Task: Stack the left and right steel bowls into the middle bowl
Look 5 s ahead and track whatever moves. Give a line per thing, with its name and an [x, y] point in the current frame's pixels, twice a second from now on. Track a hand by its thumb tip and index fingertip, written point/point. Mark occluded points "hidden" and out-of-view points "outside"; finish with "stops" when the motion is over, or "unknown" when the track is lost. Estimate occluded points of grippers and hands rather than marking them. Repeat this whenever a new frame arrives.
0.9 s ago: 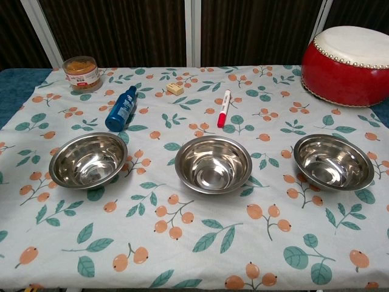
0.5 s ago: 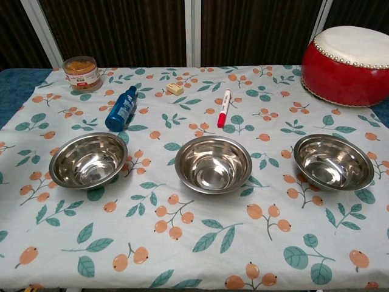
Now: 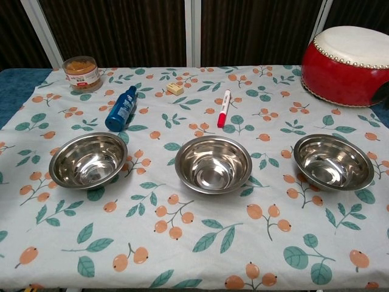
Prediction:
steel bowl: [334, 162] [334, 162] [334, 162] [332, 161] [332, 158] [330, 151] [278, 121] [233, 136] [216, 155] [211, 162] [211, 162]
left robot hand: outside outside outside outside outside outside outside outside outside [0, 152]/[22, 88] [25, 196]/[67, 133]
right robot hand: [388, 143]/[372, 101] [379, 176]/[359, 141] [363, 192]/[342, 162] [344, 193]/[329, 170] [332, 189]/[328, 176] [330, 183]/[333, 174] [280, 156]/[283, 148] [241, 171]/[242, 163] [243, 175]/[209, 136] [293, 138]/[252, 75] [360, 78]/[342, 13]

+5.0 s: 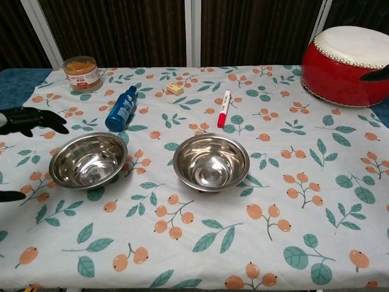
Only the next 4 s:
steel bowl: [89, 161] [89, 161] [89, 161] [86, 160] [85, 159] [94, 156] [114, 135] [171, 125] [196, 131]
left robot hand: [25, 196]/[67, 133] [44, 206]/[88, 147] [61, 204]/[100, 158] [70, 201]/[96, 177] [79, 189]/[88, 178] [80, 182]/[80, 175] [102, 166]/[98, 159] [157, 160]/[154, 151] [182, 165]/[180, 156]
right robot hand: [360, 78]/[342, 13] [365, 75]/[346, 12] [371, 79]/[355, 18] [374, 80]/[363, 29] [370, 85]/[360, 36] [378, 81]/[370, 32] [384, 68]/[376, 17] outside outside

